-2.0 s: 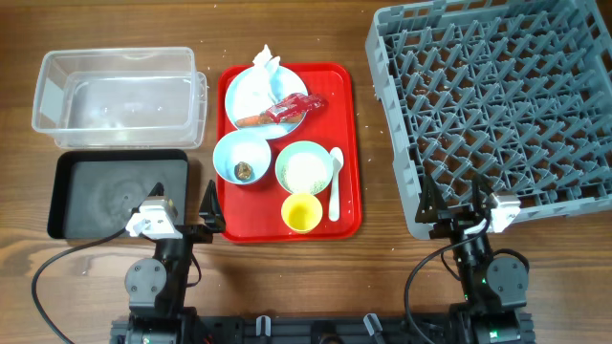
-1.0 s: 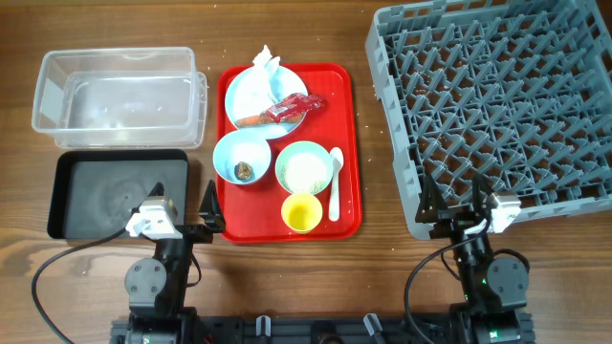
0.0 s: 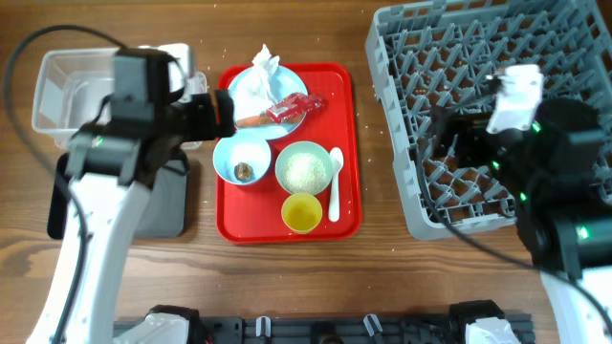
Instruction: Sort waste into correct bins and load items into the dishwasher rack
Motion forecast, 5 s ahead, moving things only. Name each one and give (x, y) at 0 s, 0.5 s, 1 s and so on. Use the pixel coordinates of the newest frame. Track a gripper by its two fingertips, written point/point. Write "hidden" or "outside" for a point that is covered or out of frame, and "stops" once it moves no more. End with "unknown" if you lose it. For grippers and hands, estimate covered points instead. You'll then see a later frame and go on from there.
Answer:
light blue bowl: (242, 158) (242, 156) (230, 153) (166, 161) (131, 176) (130, 163) (140, 165) (161, 120) (238, 167) (243, 169) (243, 169)
brown food scrap: (243, 171) (242, 169) (226, 163) (161, 169) hidden hidden (133, 215) (125, 228) hidden (125, 228) hidden
red wrapper: (295, 106) (297, 105) (306, 103) (303, 105) stops
robot's left gripper: (176, 108)/(231, 105) (260, 149)/(280, 148) (269, 150)/(269, 150) (238, 135)/(238, 135) (136, 168)/(136, 168) (119, 153)/(119, 153) (118, 153)/(118, 153) (184, 113)/(184, 113) (264, 168)/(264, 168) (259, 144)/(286, 143) (269, 190)/(295, 195)
robot's right gripper: (433, 108)/(491, 101) (404, 124)/(452, 123) (406, 125)/(450, 124) (406, 125)/(450, 124) (406, 124)/(449, 123) (403, 123)/(446, 122) (403, 127)/(446, 126) stops

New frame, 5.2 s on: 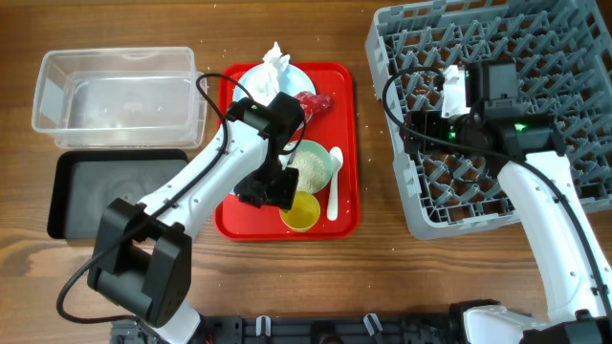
yellow cup: (299, 211) (293, 208) (289, 137) (288, 113) (293, 112) (392, 98) (477, 154) (471, 164) stops
robot's left gripper: (263, 207)/(287, 211) (277, 212)/(277, 212) (280, 134)/(280, 134) (285, 117)/(285, 117) (290, 120)/(289, 119) (272, 128)/(283, 127) (246, 133)/(262, 132) (245, 134)/(262, 134) (244, 136)/(262, 135) (308, 158)/(328, 168) (313, 177)/(323, 183)
robot's right gripper: (402, 131)/(445, 131) (402, 132)/(445, 131) (357, 95)/(382, 81) (293, 132)/(297, 99) (283, 125)/(285, 99) (388, 96)/(406, 93) (466, 141)/(503, 149) (450, 157)/(492, 164) (392, 103)/(433, 104) (410, 98)/(451, 108) (423, 103)/(464, 115)

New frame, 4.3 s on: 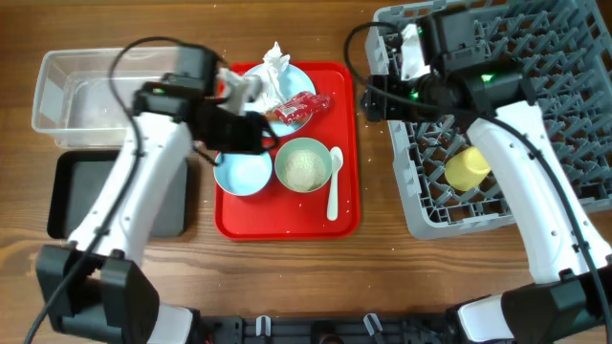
green bowl: (303, 164) (301, 164) (298, 164) (313, 156) (211, 161) (141, 162) (119, 159) (112, 152) (98, 161) (135, 146) (262, 110)
white rice: (304, 168) (301, 169) (298, 169) (312, 161) (206, 164) (135, 176) (115, 200) (121, 199) stops
robot's left gripper: (263, 143)/(281, 145) (311, 174)/(326, 182) (318, 177)/(319, 178) (342, 162)/(342, 162) (210, 132)/(210, 132) (141, 155)/(141, 155) (112, 143)/(112, 143) (94, 138)/(94, 138) (82, 146)/(82, 146) (110, 132)/(110, 132) (301, 103)/(301, 103)
robot's right gripper: (365, 101)/(405, 103) (423, 104)/(464, 115) (423, 101)/(464, 111) (423, 100)/(464, 110) (423, 102)/(464, 110) (423, 105)/(464, 114) (424, 107)/(466, 116) stops

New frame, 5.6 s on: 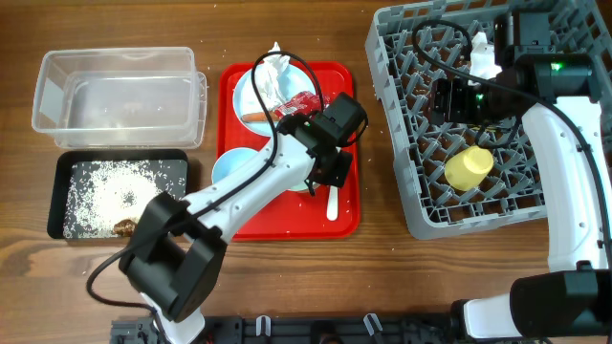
crumpled white napkin: (267, 77) (267, 77) hidden hidden (182, 62) (157, 103) stops
red wrapper: (302, 106) (302, 106) (302, 106) (305, 110) (322, 135) stops
carrot: (274, 116) (274, 116) (274, 116) (274, 116) (274, 116) (274, 116) (274, 116) (280, 116) (273, 98) (207, 111) (117, 186)
robot's left gripper: (327, 174)/(327, 174) (308, 163)/(337, 172) (249, 72)/(288, 70) (271, 93)/(271, 93) (159, 57)/(159, 57) (125, 96)/(166, 76) (254, 89)/(293, 112) (269, 103)/(287, 122) (281, 120)/(284, 121) (180, 114)/(185, 113) (127, 202)/(130, 198)

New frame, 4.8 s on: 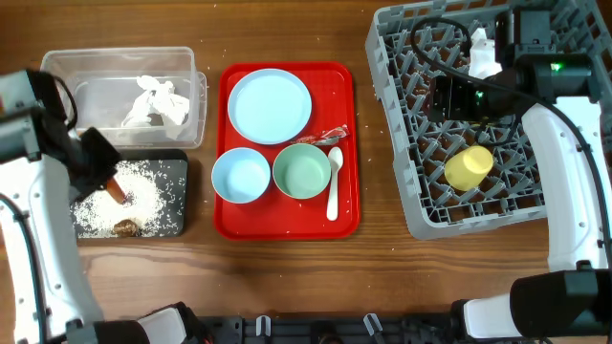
red wrapper: (321, 137) (321, 137) (321, 137) hidden hidden hidden hidden (126, 100) hidden (114, 107) (114, 107)
carrot: (105, 179) (140, 202) stops
robot's left gripper: (104, 177)/(109, 173) (133, 214)/(146, 192) (213, 100)/(245, 96) (315, 112)/(339, 138) (312, 116)/(328, 140) (328, 132)/(329, 133) (329, 79)/(329, 79) (116, 66)/(132, 61) (163, 53)/(205, 48) (287, 97)/(314, 104) (307, 164)/(327, 169)

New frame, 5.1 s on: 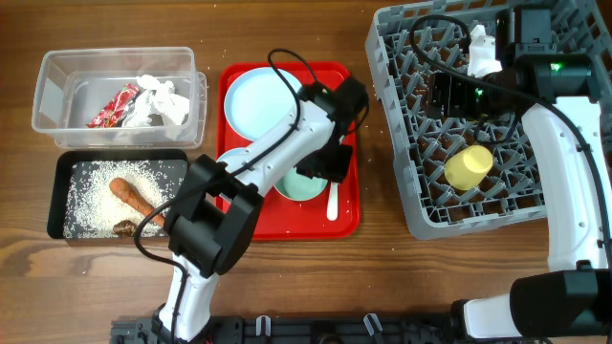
green bowl: (299, 173) (299, 173) (306, 169) (312, 164) (307, 166) (338, 130) hidden hidden hidden (406, 67) (406, 67)
robot's left gripper: (315, 179)/(335, 183) (184, 106)/(235, 89) (162, 108)/(211, 86) (162, 108)/(211, 86) (162, 108)/(211, 86) (162, 108)/(211, 86) (162, 108)/(211, 86) (162, 108)/(211, 86) (162, 108)/(211, 86) (162, 107)/(211, 85) (69, 140)/(105, 96)
robot's right gripper: (423, 102)/(468, 106) (333, 141)/(369, 141) (317, 184)/(338, 186) (340, 166)/(341, 166) (334, 166)/(335, 166) (375, 126)/(375, 126) outside (444, 18)/(444, 18) (397, 38)/(416, 29) (368, 48)/(417, 33) (268, 155)/(292, 155)

